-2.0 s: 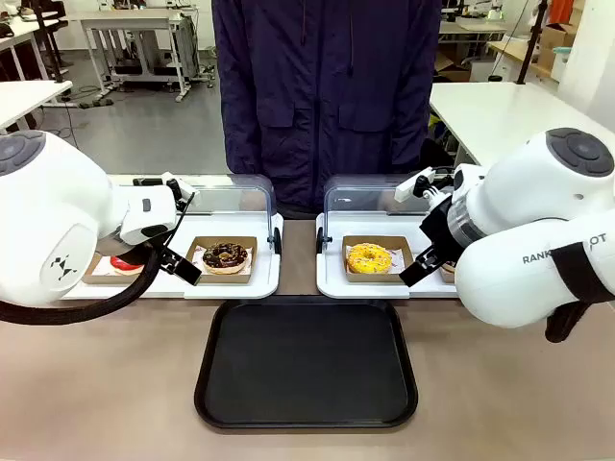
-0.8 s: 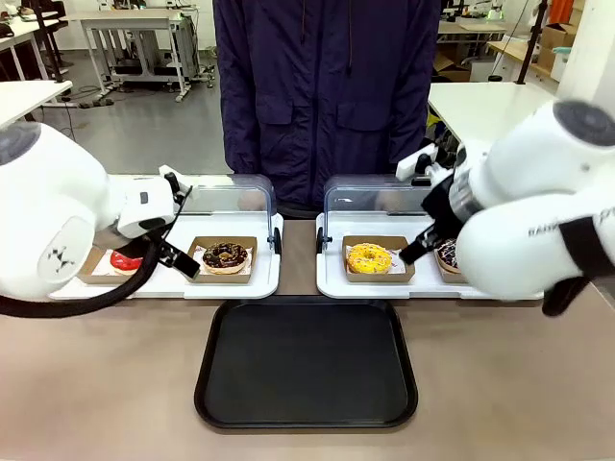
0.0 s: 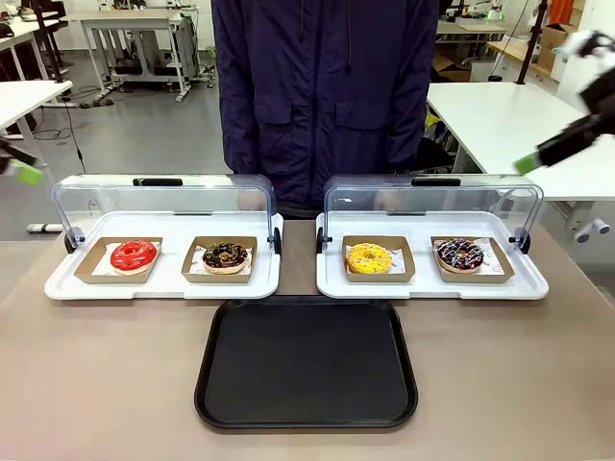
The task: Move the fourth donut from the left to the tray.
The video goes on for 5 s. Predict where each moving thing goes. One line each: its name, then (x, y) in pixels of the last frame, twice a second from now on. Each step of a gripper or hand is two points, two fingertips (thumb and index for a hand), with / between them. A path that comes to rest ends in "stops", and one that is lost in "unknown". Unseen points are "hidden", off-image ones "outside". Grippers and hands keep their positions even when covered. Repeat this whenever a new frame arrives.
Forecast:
right gripper: (516, 170)/(536, 149) (606, 170)/(610, 152) outside outside outside outside outside outside outside outside outside
hand on the right: (378, 206)/(386, 215) (378, 206)/(386, 215) (379, 206)/(388, 215) (380, 206)/(388, 215) (379, 206)/(387, 215) (378, 206)/(387, 215) (378, 206)/(387, 215) (379, 206)/(388, 215) (400, 185)/(406, 197) (451, 132)/(452, 153) (469, 143)/(473, 167)

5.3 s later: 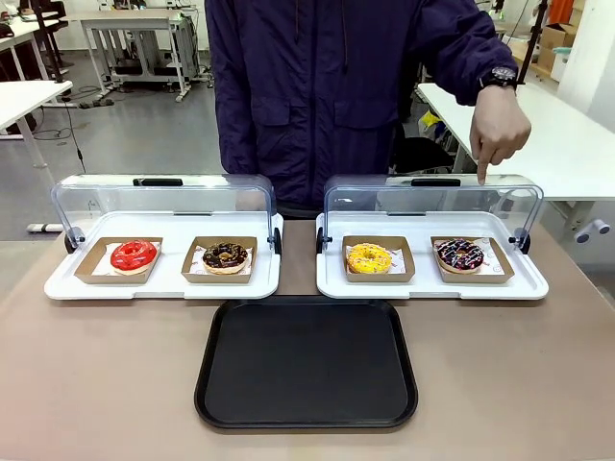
right gripper: outside outside outside outside (599, 176)/(594, 149) (562, 226)/(555, 188) (529, 265)/(521, 221) (507, 284)/(498, 240) (503, 288)/(494, 244) stops
hand on the left: (258, 206)/(251, 215) (245, 206)/(237, 215) (247, 206)/(239, 215) (253, 206)/(245, 215) (258, 206)/(251, 215) stops

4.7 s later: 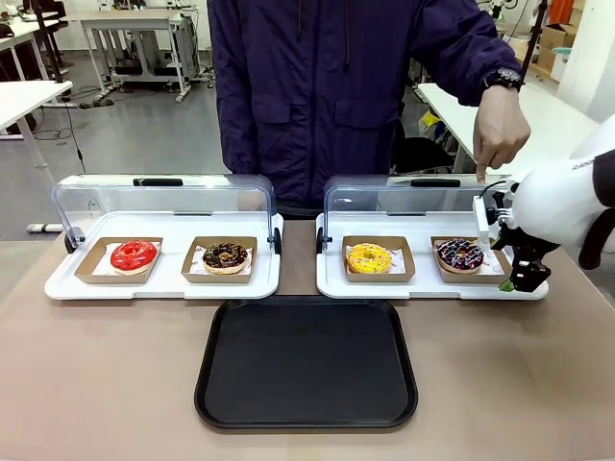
chocolate donut with multicolored sprinkles in a cardboard box: (469, 258) (469, 258) (469, 258) (469, 258) (468, 258) (464, 255) (464, 253) (466, 247) (471, 229) (456, 229) (417, 242)
right gripper: (500, 288)/(491, 248) (504, 285)/(493, 246) (501, 286)/(491, 250) (499, 288)/(490, 255) (496, 286)/(489, 261) (492, 279)/(491, 272) (491, 277)/(491, 270) (492, 271)/(493, 263) (496, 255)/(497, 247) (483, 256)/(484, 248) (444, 273)/(445, 264)
hand on the right: (477, 161)/(480, 182) (477, 161)/(480, 182) (477, 161)/(480, 182) (477, 161)/(480, 182) (477, 161)/(480, 182) (478, 161)/(480, 182) (423, 170)/(430, 185) (389, 191)/(398, 203) (378, 206)/(387, 215) stops

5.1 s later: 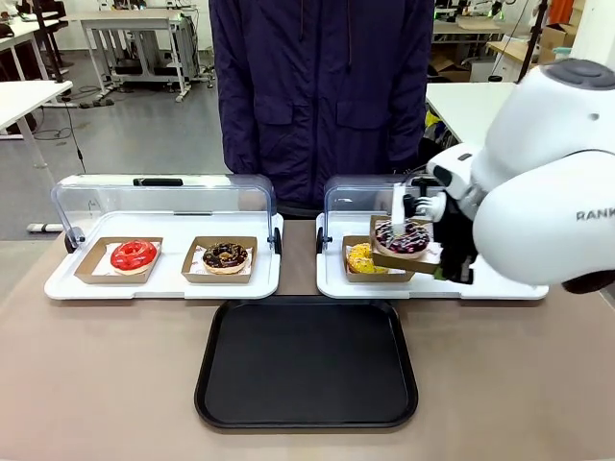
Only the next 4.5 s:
chocolate donut with multicolored sprinkles in a cardboard box: (407, 245) (345, 286) (312, 327) (305, 347) (305, 353) stops
right gripper: (435, 277)/(436, 268) (378, 321)/(379, 311) (348, 360)/(348, 352) (340, 381)/(340, 372) (339, 388)/(339, 379) (340, 393)/(339, 375) (340, 398)/(338, 360) (341, 396)/(337, 346) stops

